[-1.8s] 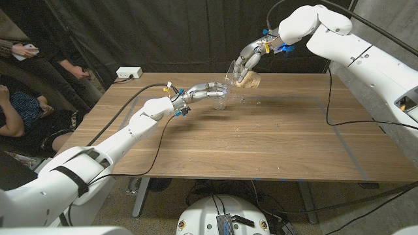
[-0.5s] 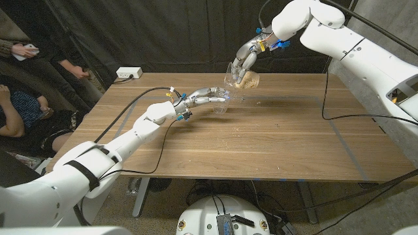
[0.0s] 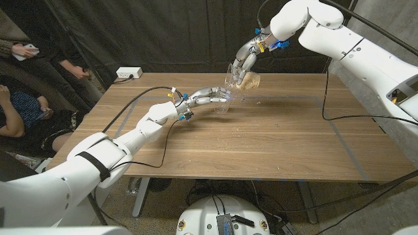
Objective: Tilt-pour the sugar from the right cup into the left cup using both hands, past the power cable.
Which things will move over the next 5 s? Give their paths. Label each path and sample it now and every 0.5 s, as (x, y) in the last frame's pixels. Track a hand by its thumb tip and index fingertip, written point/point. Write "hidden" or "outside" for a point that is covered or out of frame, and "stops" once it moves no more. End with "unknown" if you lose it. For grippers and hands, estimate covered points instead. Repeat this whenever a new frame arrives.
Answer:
clear plastic cup: (242, 78) (244, 78) (244, 78) (245, 79) (246, 79) (247, 79) (248, 80) (249, 80) stops
right robot hand: (238, 72)/(235, 80) (240, 73)/(236, 80) (240, 73)/(237, 81) (241, 73)/(238, 81) (241, 74)/(239, 81) (242, 74)/(240, 82) (243, 75)/(241, 82) (244, 75)/(242, 83) stops

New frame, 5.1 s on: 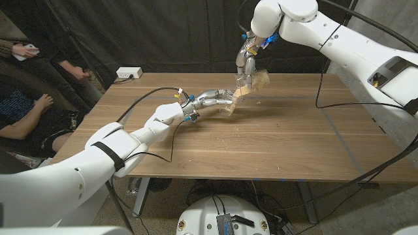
clear plastic cup: (251, 82) (253, 83) (253, 84) (253, 84) (253, 84) (253, 83) (252, 80) (251, 76) (251, 72) (252, 69) (255, 64)
light brown sugar: (252, 86) (245, 93) (237, 100) (232, 104) (229, 107) (228, 108) (228, 108) (227, 108) (226, 107) (225, 105) (223, 104)
right robot hand: (245, 77)/(245, 85) (246, 78)/(246, 86) (246, 78)/(247, 86) (246, 78)/(247, 86) (246, 79)/(247, 87) (246, 78)/(247, 86) (246, 75)/(246, 83) (245, 71)/(244, 79) (245, 67)/(244, 75) (248, 62)/(246, 70) (252, 57)/(249, 65)

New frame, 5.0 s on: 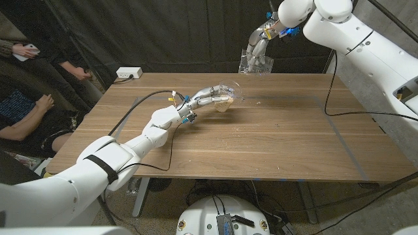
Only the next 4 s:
clear plastic cup: (228, 95) (226, 93) (224, 92) (221, 90) (218, 88) (214, 85) (211, 83) (208, 80) (206, 78)
clear plastic cup: (255, 64) (258, 57) (263, 54) (266, 51) (268, 49) (271, 49) (273, 49) (275, 50) (277, 51)
light brown sugar: (223, 104) (222, 102) (220, 100) (218, 98) (215, 96) (212, 94) (209, 91) (207, 89) (205, 87)
left robot hand: (227, 88)/(233, 91) (224, 86)/(231, 88) (222, 85)/(230, 87) (220, 83)/(227, 85) (216, 81)/(224, 82) (212, 80)/(220, 80) (208, 78)/(217, 78) (205, 75)/(214, 75) (202, 74)/(212, 73)
right robot hand: (251, 57)/(249, 66) (256, 51)/(252, 59) (261, 48)/(256, 55) (265, 45)/(259, 52) (268, 43)/(261, 50) (270, 42)/(263, 49) (272, 42)/(266, 48) (275, 43)/(269, 49) (276, 43)/(271, 49)

